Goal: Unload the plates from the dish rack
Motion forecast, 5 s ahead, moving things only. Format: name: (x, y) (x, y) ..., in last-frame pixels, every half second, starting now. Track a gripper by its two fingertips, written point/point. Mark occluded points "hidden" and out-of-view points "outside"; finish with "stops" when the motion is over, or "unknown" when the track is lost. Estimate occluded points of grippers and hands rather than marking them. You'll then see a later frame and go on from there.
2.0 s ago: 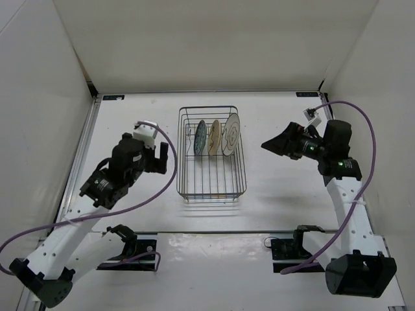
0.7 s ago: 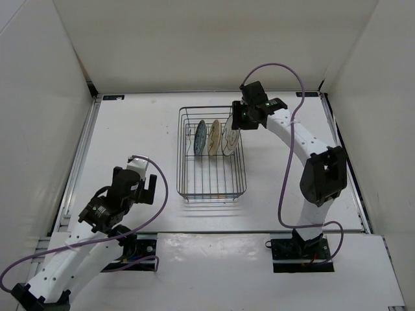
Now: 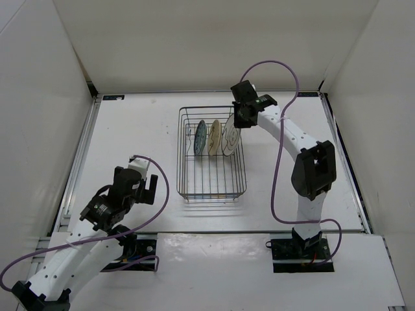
white plate with dark rim: (231, 134) (232, 132) (237, 120) (266, 134) (275, 156) (273, 162) stops
robot's right gripper: (240, 126)/(240, 126) (241, 124)/(241, 124) (246, 115)/(246, 115) (277, 119)/(277, 119) (290, 158)/(290, 158) (287, 168)/(292, 173) (292, 158)/(300, 165) (250, 126)/(257, 128) (214, 122)/(221, 121) (216, 131)/(222, 130) (220, 130)/(221, 129)

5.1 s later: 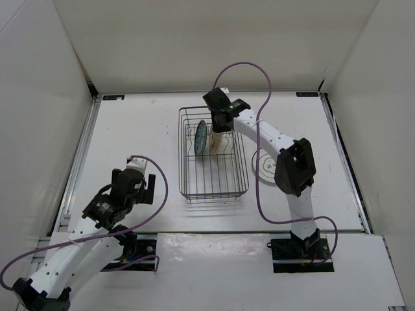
beige plate: (216, 137) (219, 132) (213, 117) (173, 141) (154, 164) (149, 169) stops
robot's left gripper: (126, 186)/(149, 190) (126, 187)/(149, 190) (125, 186)/(149, 190) (121, 188)/(144, 190) (115, 187)/(139, 187) (115, 187)/(139, 188) (116, 187)/(141, 188) (142, 155)/(166, 158) (189, 126)/(209, 133) (200, 129)/(214, 133) (205, 131)/(208, 132)
robot's right gripper: (220, 130)/(221, 130) (225, 125)/(225, 125) (230, 108)/(230, 108) (176, 129)/(176, 129) (164, 151)/(165, 150) (156, 155)/(162, 152) (173, 129)/(187, 122) (249, 173)/(265, 166) (288, 194)/(304, 191) stops

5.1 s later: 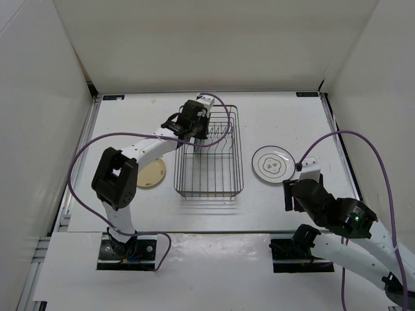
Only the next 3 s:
blue patterned plate: (200, 136) (202, 120) (175, 136) (144, 160) (142, 164) (148, 167) (147, 169)
robot's left gripper: (205, 131)/(208, 132) (205, 118)/(207, 119) (190, 111)/(191, 112) (151, 161)/(152, 162) (150, 165)/(151, 165) (148, 161)/(160, 165) (143, 154)/(165, 159)

